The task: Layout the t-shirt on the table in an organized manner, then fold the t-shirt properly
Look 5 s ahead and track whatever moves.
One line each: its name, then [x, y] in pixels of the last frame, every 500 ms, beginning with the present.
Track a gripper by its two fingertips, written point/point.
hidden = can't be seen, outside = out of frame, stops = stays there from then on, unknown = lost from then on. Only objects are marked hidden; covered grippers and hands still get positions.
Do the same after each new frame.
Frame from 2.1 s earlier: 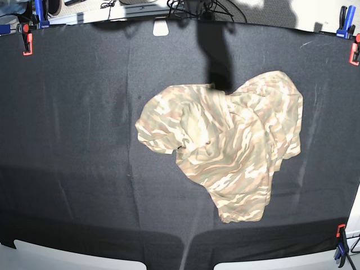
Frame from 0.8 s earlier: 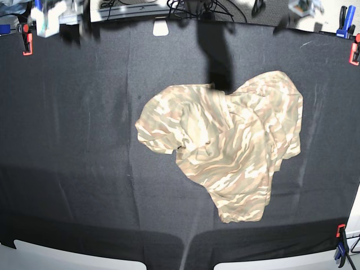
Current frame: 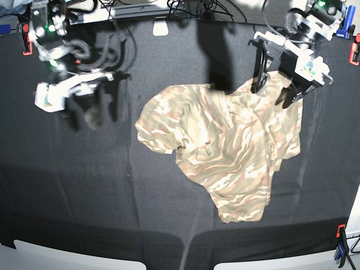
robot's right gripper: [113, 119]/[96, 125] [141, 118]/[125, 130] [204, 116]/[190, 131] [201, 136]/[183, 146] [198, 130]/[181, 139] [198, 128]/[187, 133] [192, 141]/[192, 142] [140, 167]/[140, 167] [133, 167]/[133, 167] [180, 150]/[160, 160] [190, 133]/[172, 142]

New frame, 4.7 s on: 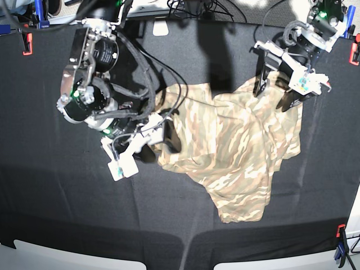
camouflage t-shirt: [225, 141] [226, 140] [207, 155] [179, 150] [150, 145] [146, 142] stops
robot's left gripper: [279, 108]/[258, 96] [279, 108]/[258, 96] [279, 108]/[258, 96] [279, 108]/[258, 96] [279, 108]/[258, 96] [279, 108]/[258, 97] [279, 152]/[258, 142] [228, 166]/[212, 154] [207, 191]/[192, 189] [200, 172]/[185, 169] [189, 181]/[188, 181]
robot's right gripper: [177, 148]/[156, 158] [189, 134]/[188, 135] [114, 183]/[112, 184] [19, 189]/[18, 189] [20, 190]/[12, 191] [29, 190]/[14, 192] [1, 147]/outside outside outside [3, 120]/outside [4, 122]/outside

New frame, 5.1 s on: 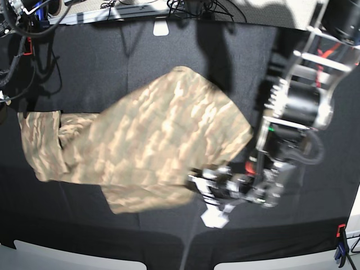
camouflage t-shirt: [148, 143] [235, 184] stops
robot's left gripper: [198, 185]/[198, 185] [300, 198]/[299, 199] [245, 218]/[244, 218] [265, 216]/[264, 217] [267, 216]/[267, 216] stops
robot's right gripper: [4, 122]/outside [6, 128]/outside [35, 144]/[23, 144] [130, 170]/[116, 180] [143, 181]/[135, 193] [160, 180]/[155, 190] [153, 182]/[147, 191] [153, 195]/[146, 204] [157, 195]/[150, 204] [149, 194]/[149, 194] [136, 193]/[126, 206]

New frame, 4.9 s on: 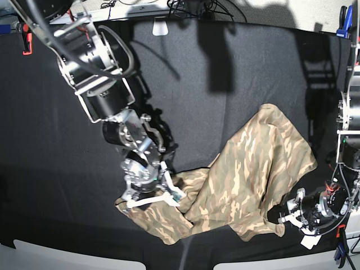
camouflage t-shirt: [234, 184] [234, 184] [234, 184] [235, 185] [235, 194] [235, 208] [236, 210] [228, 207] [222, 205] stops
robot's left gripper: [267, 216]/[267, 216] [267, 216]/[267, 216] [267, 216]/[267, 216] [274, 217]/[273, 217] [306, 221]/[306, 221] [312, 226]/[312, 226] [313, 230]/[312, 230] [319, 232]/[310, 235] [288, 221]/[280, 225] [247, 183]/[241, 183] [240, 177]/[231, 169]
robot's right gripper: [145, 192]/[135, 205] [128, 209]/[117, 221] [135, 204]/[130, 211] [123, 214]/[123, 214] [81, 250]/[80, 250] [43, 263]/[42, 263] outside outside [116, 260]/[108, 263] [111, 222]/[104, 227] [100, 175]/[94, 180]

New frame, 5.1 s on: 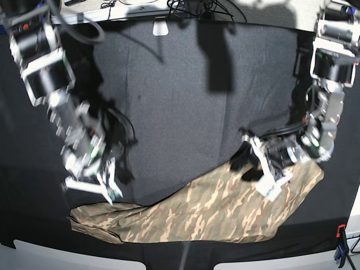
camouflage t-shirt: [222, 205] [222, 205] [222, 205] [219, 208] [217, 210] [204, 210] [192, 209] [189, 209] [190, 209] [192, 208] [188, 204]
robot's left gripper: [243, 171]/[234, 163] [244, 169]/[236, 160] [238, 169]/[232, 159] [247, 170]/[243, 163] [252, 191]/[251, 191] [240, 219]/[240, 218] [233, 232]/[233, 232] [232, 232]/[232, 232] [249, 230]/[249, 230] stops
robot's right gripper: [95, 170]/[88, 175] [87, 152]/[80, 156] [97, 167]/[90, 171] [128, 161]/[120, 166] [141, 148]/[135, 155] [151, 147]/[145, 153] [165, 176]/[160, 183] [151, 228]/[144, 233] [147, 234]/[140, 240] [157, 220]/[153, 227] [139, 223]/[139, 223]

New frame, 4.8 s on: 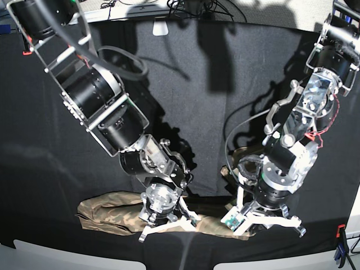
camouflage t-shirt: [192, 208] [182, 198] [171, 189] [164, 181] [166, 183] stops
robot's left gripper: [251, 230]/[251, 229] [243, 207]/[242, 206] [238, 170]/[238, 169] [226, 181]/[226, 180] [240, 194]/[240, 193] [259, 198]/[251, 188] [259, 198]/[250, 188] [259, 198]/[250, 188] [259, 198]/[250, 187] [259, 197]/[250, 186] [265, 198]/[256, 189]
robot's right gripper: [149, 223]/[149, 224] [120, 201]/[120, 201] [102, 147]/[102, 147] [81, 182]/[81, 182] [102, 219]/[102, 219] [97, 234]/[85, 240] [176, 187]/[168, 199] [137, 154]/[131, 164] [142, 163]/[137, 173] [139, 166]/[139, 167] [125, 185]/[125, 185]

